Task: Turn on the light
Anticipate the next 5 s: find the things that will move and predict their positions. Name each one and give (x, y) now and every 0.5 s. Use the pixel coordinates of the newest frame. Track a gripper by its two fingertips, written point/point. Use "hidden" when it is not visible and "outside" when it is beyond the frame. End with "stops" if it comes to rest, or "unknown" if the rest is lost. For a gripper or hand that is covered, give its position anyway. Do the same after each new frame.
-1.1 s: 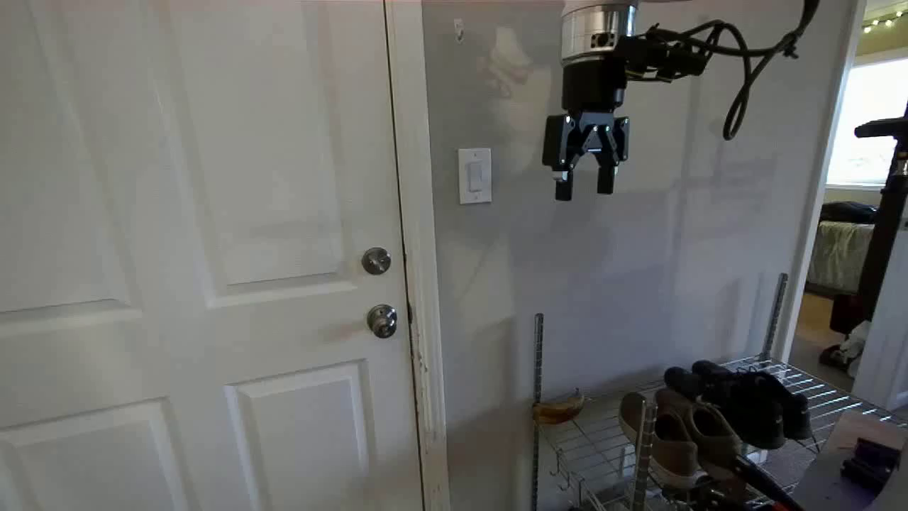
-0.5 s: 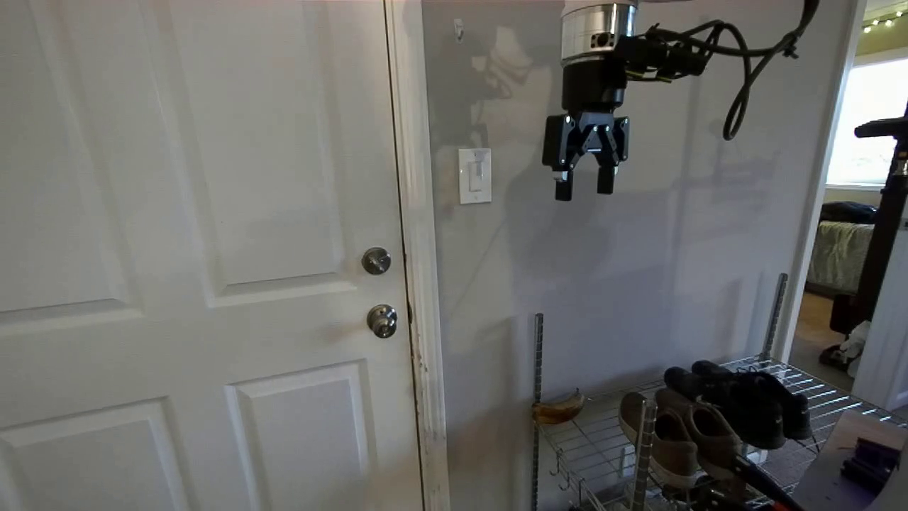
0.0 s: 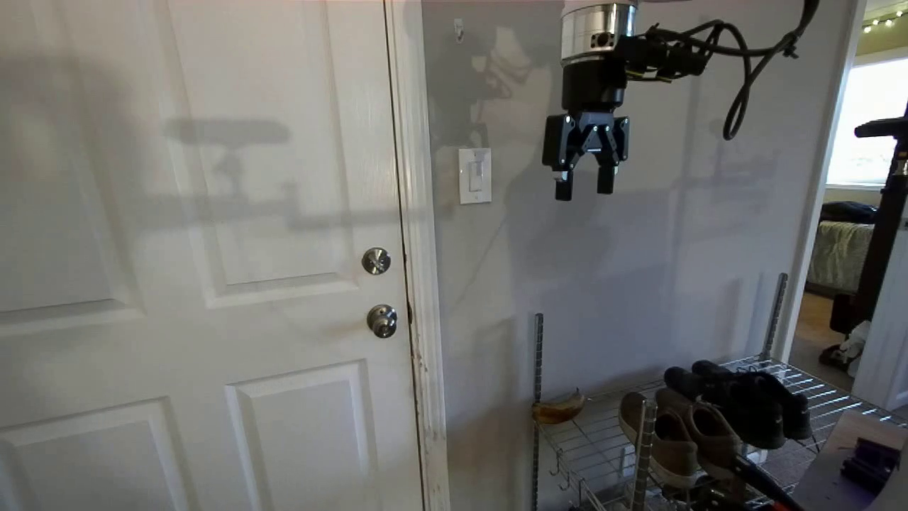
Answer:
gripper: (604, 193)/(565, 200) (603, 194)/(565, 201) (577, 206)/(541, 217) (560, 180)/(527, 194) (544, 171)/(513, 186) (500, 184)/(469, 199) (482, 176)/(448, 190) (487, 172)/(454, 186) (490, 168)/(457, 182) (490, 173)/(457, 186) (480, 177)/(448, 190)

